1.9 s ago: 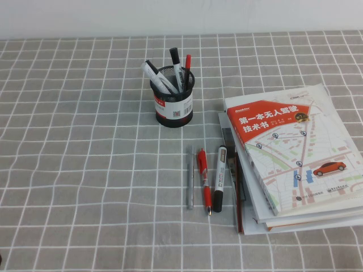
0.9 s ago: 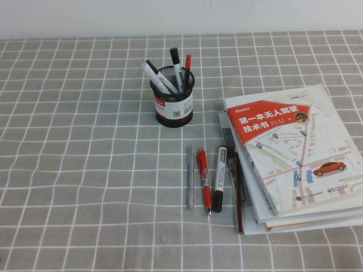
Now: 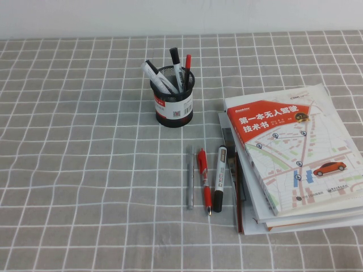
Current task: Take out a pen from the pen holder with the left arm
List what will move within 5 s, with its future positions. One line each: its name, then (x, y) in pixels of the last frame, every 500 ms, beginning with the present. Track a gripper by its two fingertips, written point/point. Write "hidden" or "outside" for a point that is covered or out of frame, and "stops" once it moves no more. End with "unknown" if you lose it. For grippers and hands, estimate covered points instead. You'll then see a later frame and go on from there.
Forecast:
black robot gripper: outside outside (36, 108)/(30, 99) (94, 72)/(88, 62) (144, 67)/(140, 58) (156, 70)/(152, 60) (154, 67)/(152, 59) (155, 69)/(152, 60) (159, 69)/(155, 60) (160, 65)/(157, 56) (158, 60)/(157, 52)

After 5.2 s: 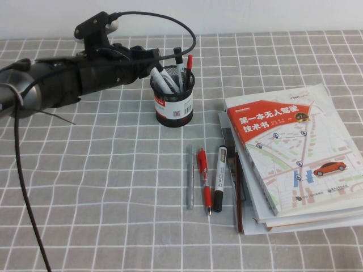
white marker pen: (164, 87) (167, 71) (166, 76) (165, 82) (166, 86) (164, 83) (164, 83) (166, 82) (168, 78) (172, 48) (181, 156)
black-capped whiteboard marker: (171, 83) (174, 67) (172, 74) (170, 80) (170, 82) (170, 80) (171, 78) (170, 79) (167, 81) stops
black-capped whiteboard marker: (181, 78) (188, 84) (180, 88) (172, 92) (169, 94) (169, 94) (169, 93) (174, 91) (183, 89) (184, 87) (170, 92)
black pen with red cap: (187, 84) (182, 92) (176, 90) (170, 88) (168, 87) (168, 86) (168, 85) (167, 86) (165, 88) stops
black robot gripper: (158, 60)/(157, 52) (158, 41)/(155, 32) (160, 51)/(157, 42) (161, 60)/(159, 52) (164, 64)/(160, 56) (160, 61)/(157, 53) (158, 63)/(156, 55) (160, 62)/(158, 54) (162, 55)/(160, 46) (163, 18)/(161, 10) (180, 122)/(182, 114)

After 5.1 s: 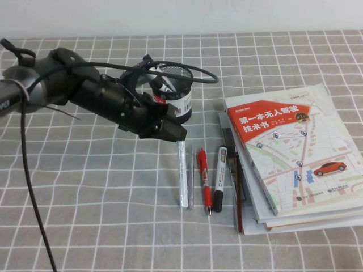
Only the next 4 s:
black robot gripper: (183, 139)/(185, 131) (191, 143)/(192, 135) (189, 142)/(190, 134) (171, 115)/(173, 107) (138, 116)/(138, 100) (98, 174)/(97, 159) (46, 205)/(44, 196) outside outside

